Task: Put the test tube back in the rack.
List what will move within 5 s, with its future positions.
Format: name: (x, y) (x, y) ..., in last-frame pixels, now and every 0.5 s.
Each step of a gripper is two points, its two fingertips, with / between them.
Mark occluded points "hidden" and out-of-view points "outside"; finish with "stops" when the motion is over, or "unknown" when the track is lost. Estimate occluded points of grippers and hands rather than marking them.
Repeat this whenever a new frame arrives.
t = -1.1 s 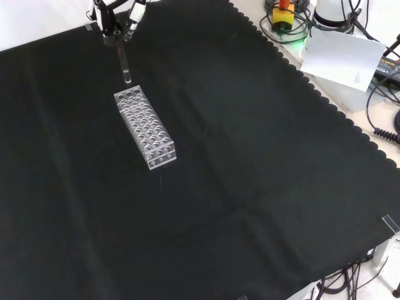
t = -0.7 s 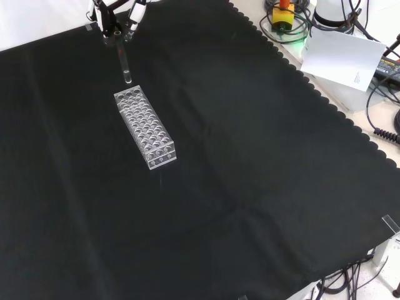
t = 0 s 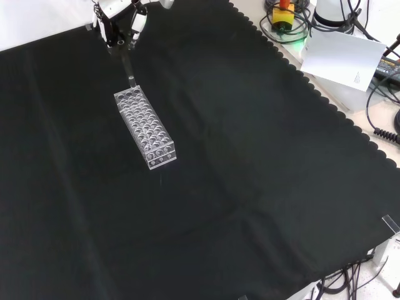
clear test tube: (127, 64) (130, 70) (134, 76) (136, 79) (136, 80) (134, 81) (135, 86) (138, 92) (140, 95) stops
robot gripper: (115, 52)/(129, 48) (118, 59)/(131, 55) (121, 66)/(134, 61) (123, 69)/(136, 64) (122, 70)/(136, 66) (121, 72)/(135, 68) (123, 79)/(136, 74) (128, 85)/(140, 81) (131, 90)/(143, 85) (132, 92)/(145, 87) (125, 91)/(146, 86)

